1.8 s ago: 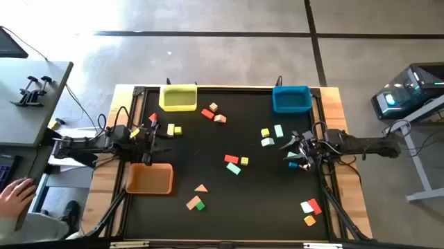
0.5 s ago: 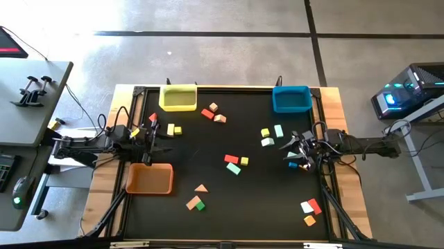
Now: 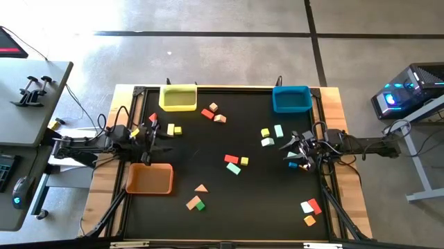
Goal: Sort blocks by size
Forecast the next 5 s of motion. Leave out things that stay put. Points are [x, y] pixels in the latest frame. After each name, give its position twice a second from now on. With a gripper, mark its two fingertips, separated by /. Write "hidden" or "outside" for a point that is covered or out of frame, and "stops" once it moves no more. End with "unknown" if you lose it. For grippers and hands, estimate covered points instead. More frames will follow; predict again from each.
left gripper: [173, 137]/[172, 149] [180, 128]/[180, 138] [191, 125]/[193, 135] [196, 134]/[194, 146] [196, 154]/[190, 165] [199, 176]/[193, 187] [202, 184]/[198, 192] [195, 178]/[193, 184] [183, 172]/[180, 178] [161, 175]/[157, 180] [159, 178]/[155, 183]

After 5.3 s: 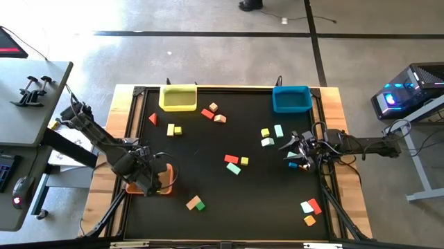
left gripper: [157, 179]/[154, 184] [159, 178]/[153, 185] [162, 176]/[154, 184] [169, 164]/[162, 173] [176, 131]/[175, 142] [172, 125]/[173, 136] [170, 123]/[172, 136] [169, 124]/[172, 135] [170, 118]/[172, 127] [172, 104]/[175, 112] [175, 96]/[180, 103]

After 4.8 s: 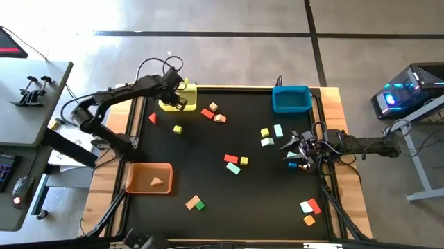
left gripper: [175, 96]/[179, 103] [175, 95]/[182, 104] [187, 102]/[194, 112] [200, 110]/[206, 120] [202, 111]/[208, 121] [204, 112]/[210, 122] [210, 122]/[213, 133] [215, 129]/[214, 141] stops
right gripper: [279, 149]/[283, 159] [279, 149]/[283, 159] [279, 149]/[283, 159] [279, 144]/[283, 154] [280, 131]/[282, 141] [281, 119]/[281, 128] [275, 115]/[272, 123] [267, 114]/[261, 123] [264, 117]/[260, 127] [266, 123]/[263, 134] [266, 127]/[266, 139]

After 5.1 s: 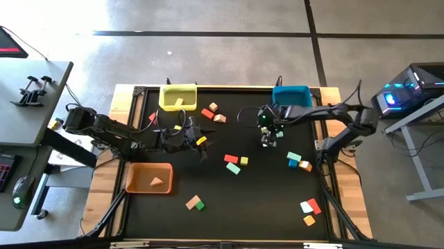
yellow cube: [265, 133] hidden hidden hidden hidden hidden hidden hidden [287, 106] hidden [287, 106]
right gripper: [266, 128]/[266, 140] [266, 127]/[264, 139] [266, 128]/[266, 138] [266, 129]/[266, 137] [266, 129]/[266, 136] [266, 127]/[266, 133] [278, 106]/[276, 112] [287, 99]/[282, 106] [274, 99]/[267, 108] [251, 116]/[246, 125] [252, 139]/[249, 149]

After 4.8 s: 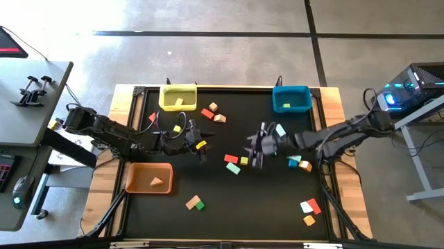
pale green house-shaped block: hidden hidden [275, 147] [275, 147] [270, 145] [262, 143] [253, 141] [247, 143] [242, 148] [238, 152] [212, 160]
left gripper: [215, 134]/[213, 147] [215, 134]/[213, 146] [215, 133]/[213, 146] [215, 133]/[213, 146] [215, 136]/[213, 148] [214, 141]/[214, 153] [214, 145]/[214, 157] [219, 147]/[219, 158] [227, 148]/[227, 158] [236, 149]/[235, 158] [213, 156]/[211, 165]
right gripper: [246, 138]/[243, 149] [259, 139]/[257, 150] [273, 140]/[271, 152] [275, 141]/[273, 152] [271, 141]/[268, 150] [262, 138]/[260, 147] [253, 136]/[252, 145] [246, 138]/[246, 147] [241, 143]/[242, 152] [236, 147]/[237, 157] [235, 148]/[237, 158]

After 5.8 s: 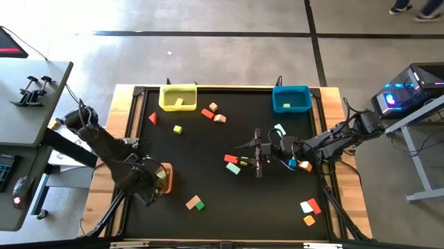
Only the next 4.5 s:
left gripper: [163, 172]/[160, 178] [159, 166]/[163, 181] [176, 158]/[178, 176] [185, 143]/[189, 157] [195, 127]/[200, 138] [202, 115]/[209, 123] [204, 114]/[208, 125] [206, 114]/[207, 126] stops

